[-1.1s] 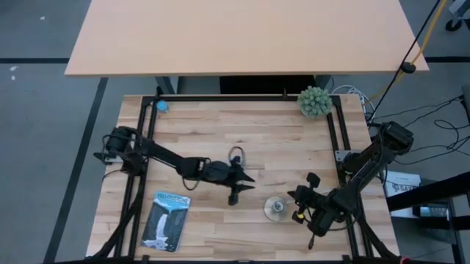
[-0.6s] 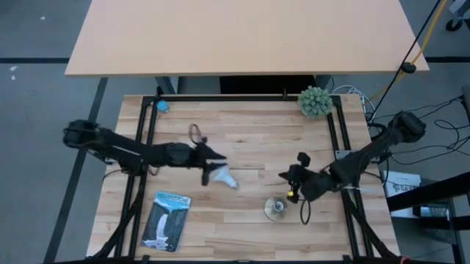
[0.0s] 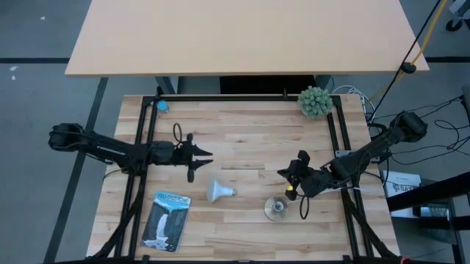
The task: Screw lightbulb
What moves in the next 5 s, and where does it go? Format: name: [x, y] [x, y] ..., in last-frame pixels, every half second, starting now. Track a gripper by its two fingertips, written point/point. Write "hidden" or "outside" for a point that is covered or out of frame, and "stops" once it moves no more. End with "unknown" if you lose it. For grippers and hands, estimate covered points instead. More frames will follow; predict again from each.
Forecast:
white light bulb: [220, 191] [222, 205] [238, 213] [252, 216] [258, 214] stops
robot's left gripper: [213, 155]/[213, 161] [203, 154]/[203, 159] [200, 152]/[200, 158] [200, 153]/[200, 159] [200, 153]/[200, 159] [200, 153]/[200, 158] [197, 148]/[197, 154] stops
robot's right gripper: [278, 172]/[278, 172] [278, 172]/[278, 172] [279, 167]/[279, 167] [286, 158]/[286, 158] [292, 152]/[292, 152] [293, 156]/[293, 156] [299, 157]/[299, 157] stops

